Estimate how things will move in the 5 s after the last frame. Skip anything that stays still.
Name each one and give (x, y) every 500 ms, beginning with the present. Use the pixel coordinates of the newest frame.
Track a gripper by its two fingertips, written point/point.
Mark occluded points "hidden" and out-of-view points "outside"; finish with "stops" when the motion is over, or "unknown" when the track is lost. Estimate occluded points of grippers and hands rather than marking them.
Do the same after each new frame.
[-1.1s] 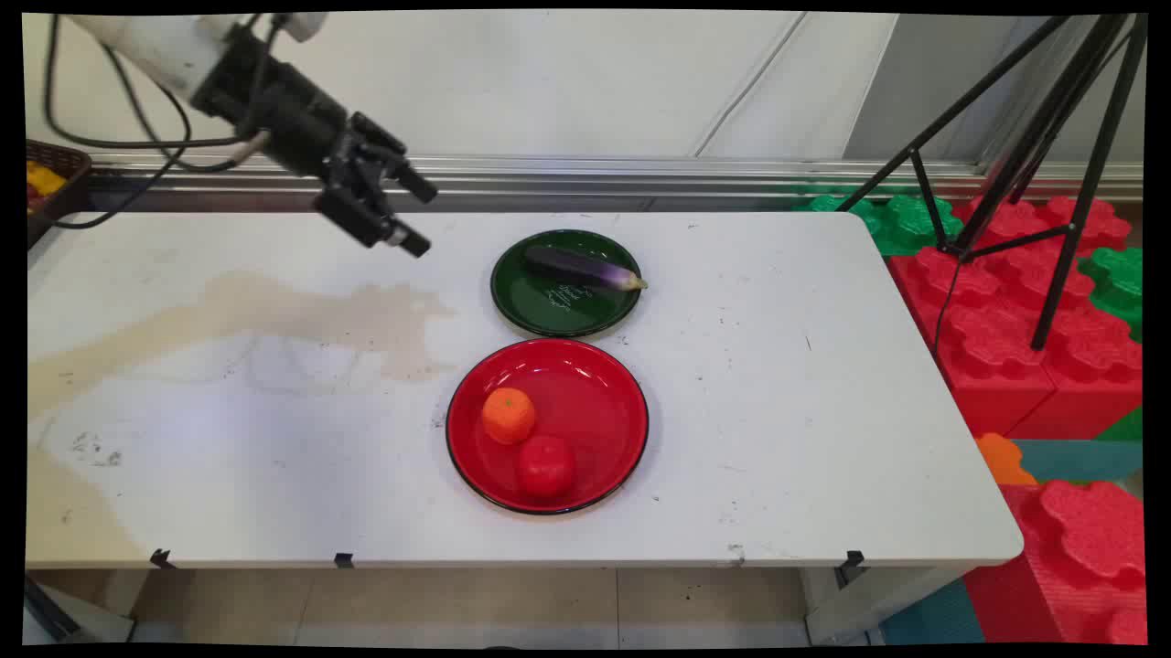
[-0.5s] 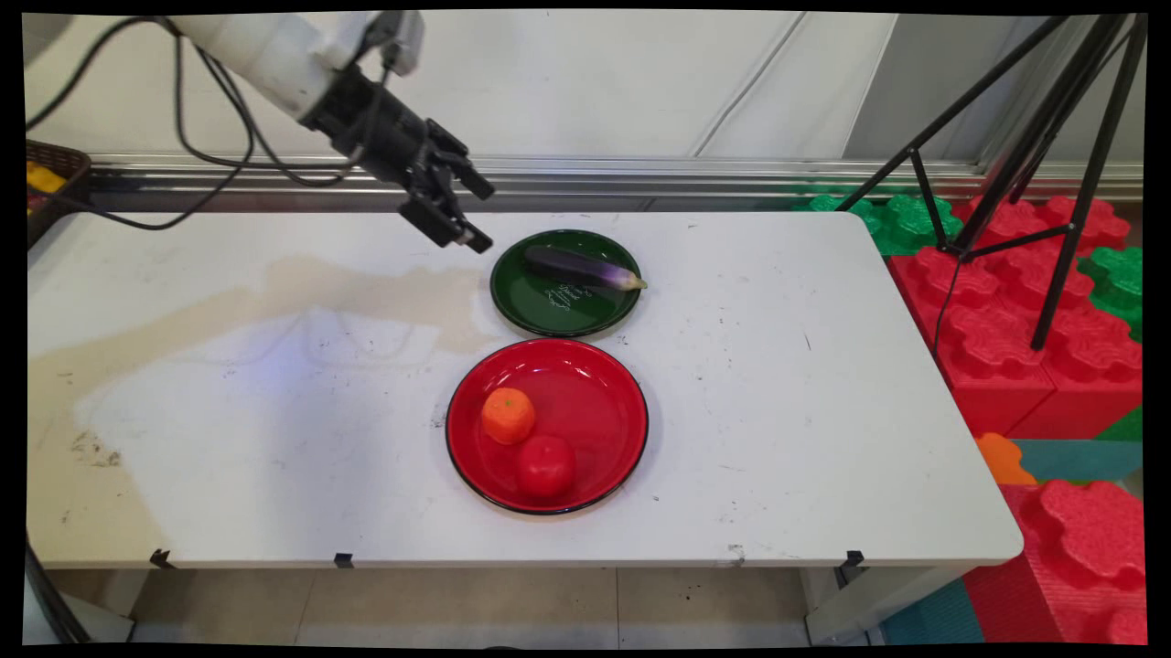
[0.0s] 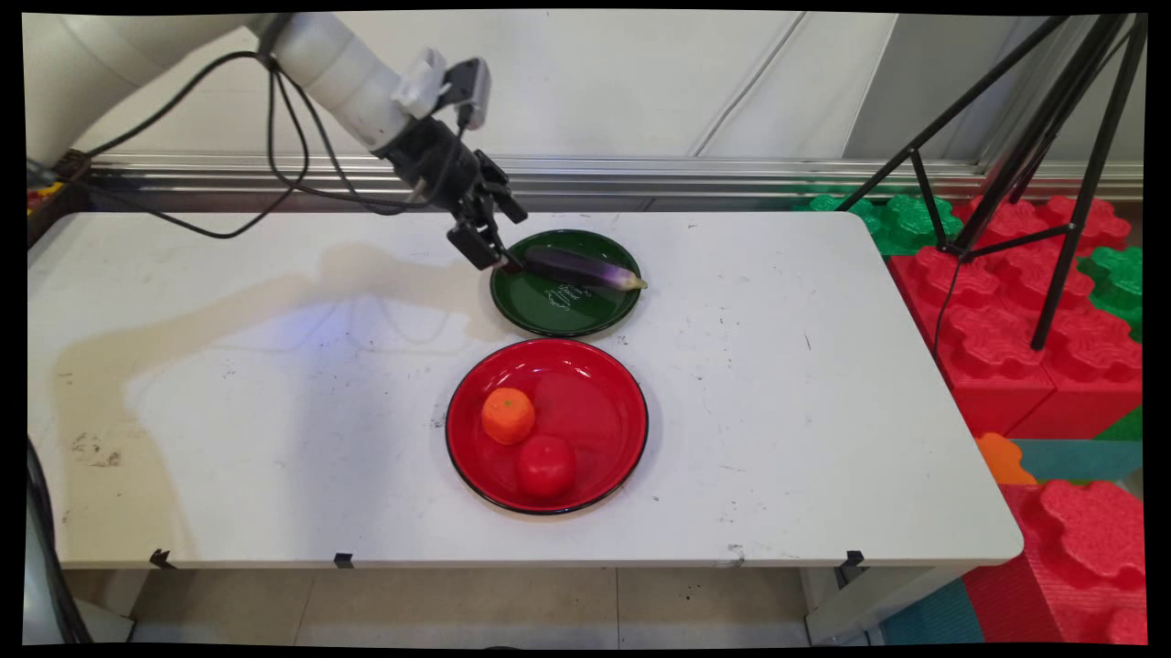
purple eggplant: (582, 269) (582, 269) (582, 269) (582, 269) (582, 269) (582, 269) (582, 269) (582, 267) (579, 265) (570, 255) (547, 232)
black robot gripper: (509, 265)/(523, 219) (515, 279)/(535, 233) (522, 278)/(544, 234) (528, 275)/(554, 234) (533, 274)/(558, 235) (538, 274)/(559, 239) (544, 273)/(559, 244) (549, 272)/(559, 249) (548, 272)/(555, 250) (539, 263)/(547, 243) (517, 241)/(526, 224)

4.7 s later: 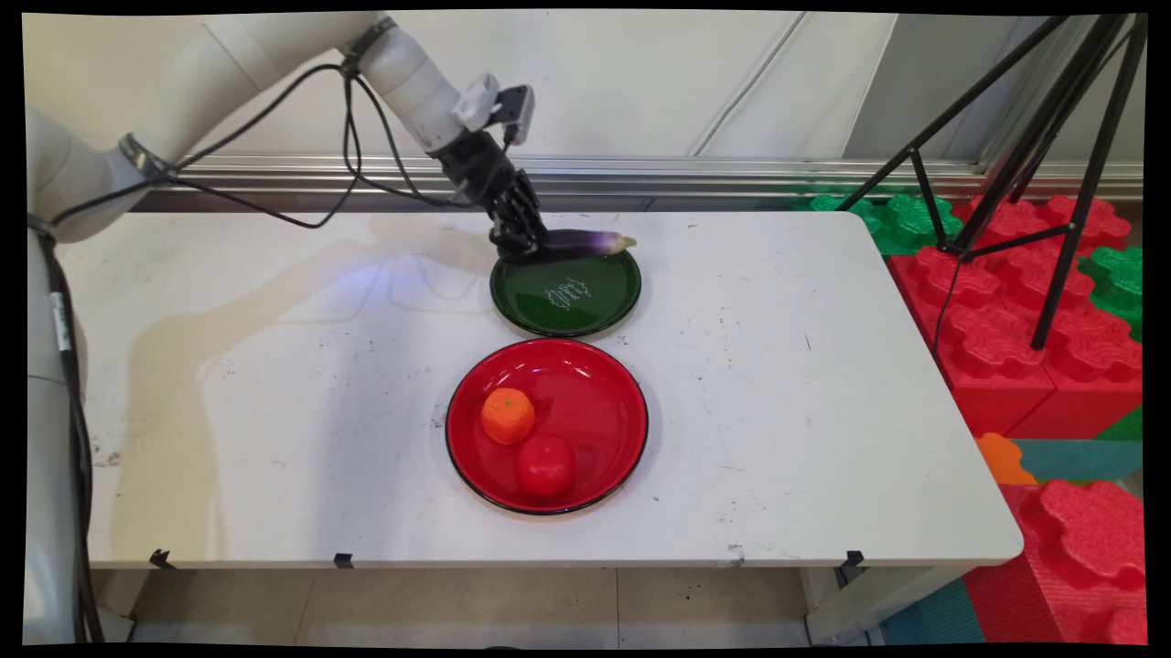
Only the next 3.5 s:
purple eggplant: (564, 245) (533, 221) (488, 213) (442, 207) (386, 221) (349, 250) (346, 276) (344, 296)
black robot gripper: (532, 254)/(542, 236) (503, 230)/(512, 213) (460, 221)/(469, 206) (414, 216)/(423, 200) (359, 232)/(368, 215) (320, 258)/(329, 241) (321, 283)/(329, 267) (322, 303)/(329, 287)

